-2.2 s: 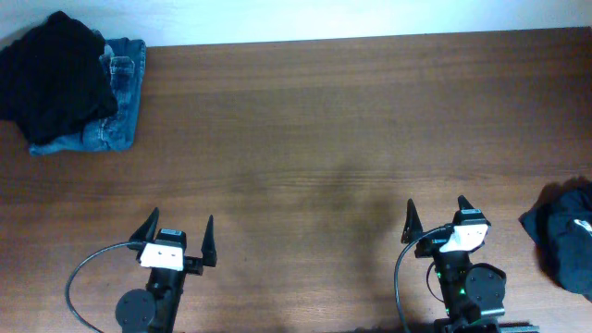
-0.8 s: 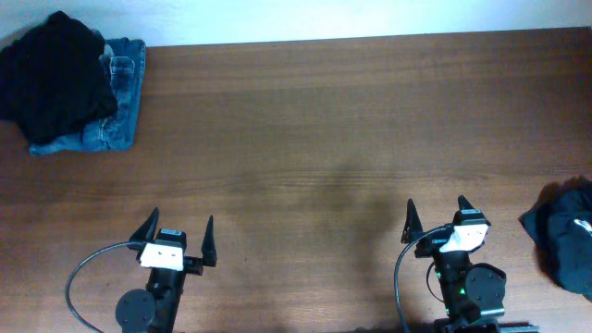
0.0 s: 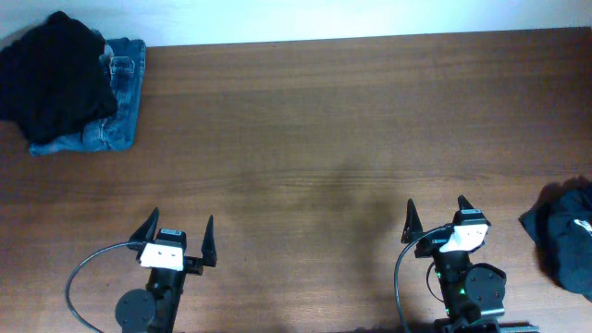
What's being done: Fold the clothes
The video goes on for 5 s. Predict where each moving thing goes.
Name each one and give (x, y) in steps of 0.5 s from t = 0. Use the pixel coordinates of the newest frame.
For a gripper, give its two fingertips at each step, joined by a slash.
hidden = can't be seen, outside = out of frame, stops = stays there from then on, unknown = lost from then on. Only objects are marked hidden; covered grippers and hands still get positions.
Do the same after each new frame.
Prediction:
robot's right gripper: (412, 200)/(460, 198) (412, 200)/(461, 198) (412, 200)/(460, 197) (387, 211)/(424, 200) (379, 225)/(409, 196) (399, 213)/(437, 187) (429, 159)/(479, 166) (543, 162)/(586, 197) (566, 185)/outside outside outside

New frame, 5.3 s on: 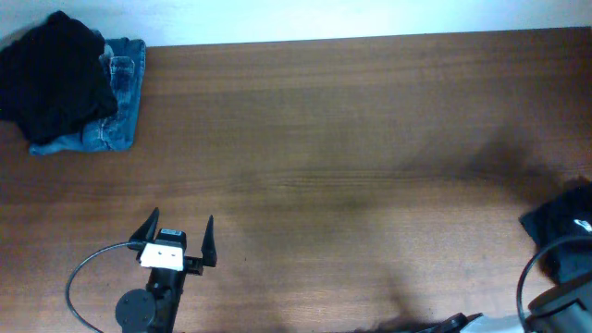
black shirt with white logo: (570, 237) (570, 237) (570, 237) (569, 234) (567, 217) (516, 195) (433, 169) (369, 163) (337, 171) (322, 176) (315, 179)
robot's right gripper: outside outside outside outside outside (463, 90)/(463, 90) (328, 109)/(328, 109) (252, 148)/(252, 148) (224, 166)/(224, 166) (208, 174)/(230, 165) (278, 140)/(301, 140)

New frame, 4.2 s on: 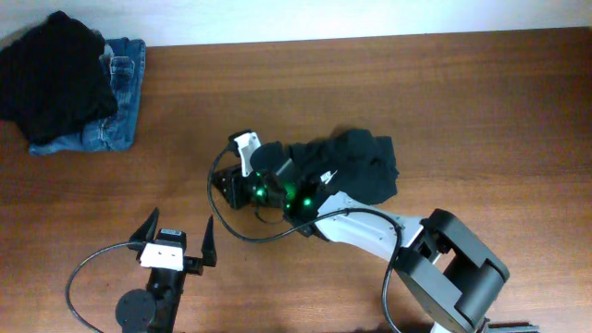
black shirt with white logo: (326, 174) (319, 177) (314, 179) (316, 179) (316, 179) (316, 179) (314, 180) (309, 181) stops
robot's right gripper: (210, 176)/(219, 172) (228, 162)/(250, 156) (301, 131)/(325, 135) (328, 142)/(352, 148) (336, 147)/(365, 149) (335, 149)/(364, 150) (316, 165)/(341, 163) (327, 161)/(328, 161) (330, 160)/(330, 160) (342, 138)/(342, 138) (309, 145)/(309, 145)

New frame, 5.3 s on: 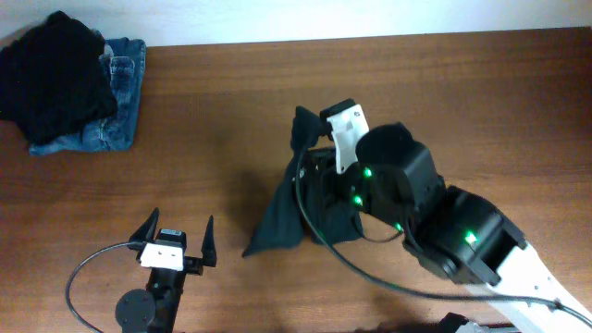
black shirt with white logo: (307, 194) (319, 214) (322, 205) (298, 194) stops
robot's right gripper: (301, 155)/(302, 155) (321, 184)/(321, 184) (301, 150)/(301, 150) (307, 103)/(321, 102) (336, 109)/(371, 109) (349, 125)/(381, 130) (351, 141)/(374, 145) (359, 152)/(381, 159) (357, 168)/(379, 176) (356, 170)/(368, 175) (361, 171)/(361, 171)

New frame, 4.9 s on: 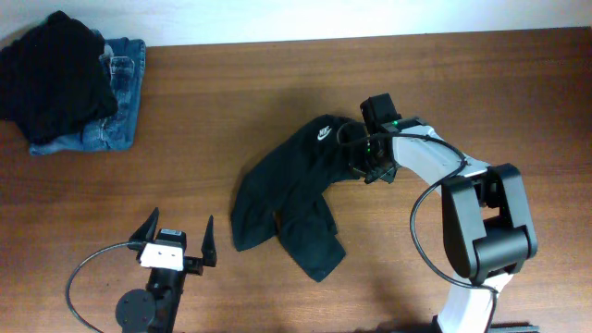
black shirt with white logo: (299, 191) (302, 189) (322, 185) (330, 186) stops
robot's left gripper: (157, 211)/(207, 217) (157, 211)/(207, 217) (157, 211)/(207, 217) (157, 211)/(207, 217) (157, 211)/(207, 217) (157, 211)/(207, 217) (159, 200)/(217, 219) (202, 146)/(242, 188) (263, 149)/(286, 174) (243, 162)/(277, 175) (244, 180)/(276, 191)
robot's right gripper: (361, 171)/(361, 171) (387, 137)/(387, 138) (436, 133)/(436, 133) (457, 152)/(458, 152) (461, 152)/(461, 152) (458, 150)/(459, 151) (455, 150)/(456, 151) stops

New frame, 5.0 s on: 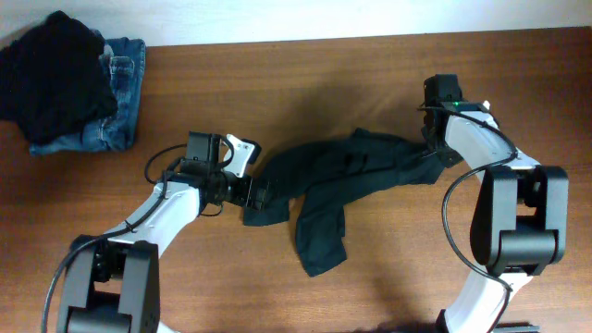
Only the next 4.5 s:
black shirt with white logo: (332, 186) (332, 186) (332, 186) (332, 186) (332, 186) (332, 186) (334, 184) (335, 179) (323, 167) (308, 159)
robot's left gripper: (244, 180)/(276, 191) (245, 186)/(277, 195) (249, 186)/(280, 195) (242, 196)/(275, 204) (245, 197)/(271, 204) (255, 206)/(270, 210) (263, 190)/(263, 190) (240, 133)/(240, 133) (203, 93)/(203, 93) (182, 79)/(182, 79)
robot's right gripper: (451, 148)/(452, 150) (449, 148)/(450, 150) (445, 146)/(446, 148) (442, 144)/(443, 146) stops

